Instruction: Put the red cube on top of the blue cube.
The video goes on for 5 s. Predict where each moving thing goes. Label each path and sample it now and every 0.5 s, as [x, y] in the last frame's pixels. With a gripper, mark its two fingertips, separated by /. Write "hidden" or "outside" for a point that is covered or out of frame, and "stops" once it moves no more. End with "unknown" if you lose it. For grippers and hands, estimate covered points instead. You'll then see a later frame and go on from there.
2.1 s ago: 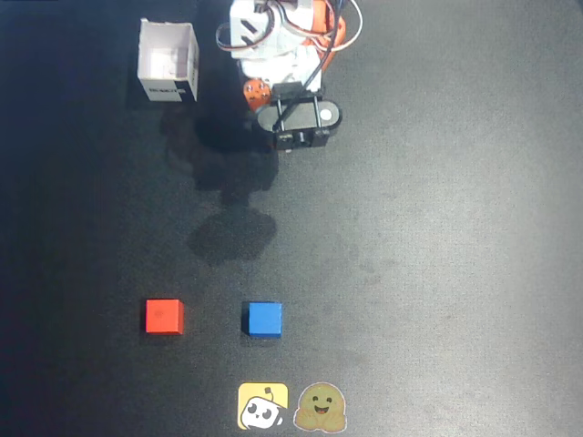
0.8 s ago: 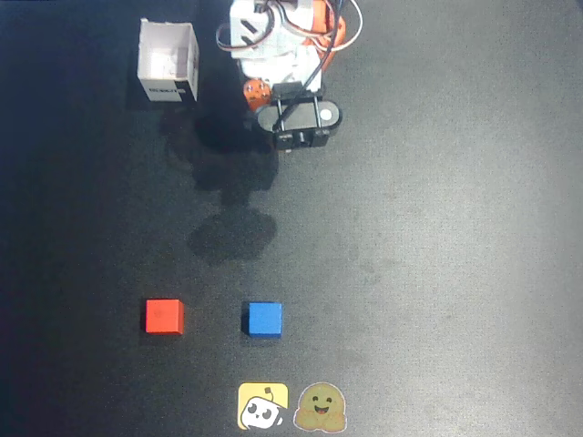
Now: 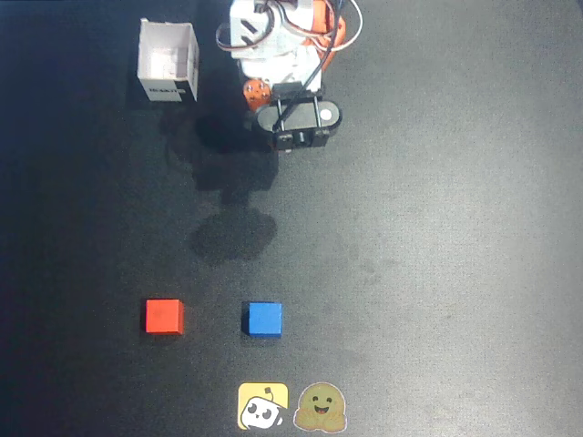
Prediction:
gripper: [283, 147]/[283, 147] [283, 147]/[283, 147] [283, 147]/[283, 147] [283, 147]/[283, 147] [278, 152]/[276, 152] [231, 201]/[200, 193] [196, 249]/[153, 232] [181, 275]/[139, 257] [174, 294]/[128, 290] [187, 299]/[143, 296] [189, 305]/[144, 302]

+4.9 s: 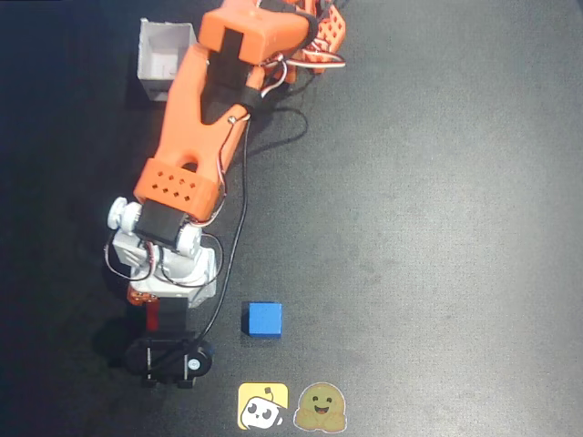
red cube: [165, 317] [165, 317] [165, 317] [165, 317] [167, 316] [169, 312] [193, 307] [230, 305] [260, 308] [263, 314] [263, 316]
gripper: [190, 303]/[146, 300] [190, 309]/[146, 306] [183, 320]/[145, 318] [184, 321]/[156, 319] [187, 316]/[161, 314] [184, 307]/[159, 303] [202, 301]/[175, 296] [247, 306]/[220, 302] [275, 316]/[248, 313] [277, 322]/[251, 319] [278, 319]/[252, 316]

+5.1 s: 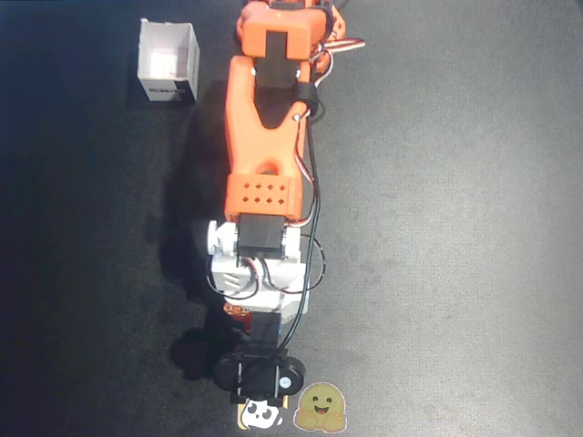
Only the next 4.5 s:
gripper: [278, 318]/[252, 315] [278, 319]/[251, 316] [278, 317]/[252, 314] [280, 315]/[248, 312] [280, 318]/[238, 313] [280, 306]/[238, 305] [279, 222]/[279, 222] [286, 146]/[286, 146] [293, 138]/[293, 138] [294, 147]/[294, 147]

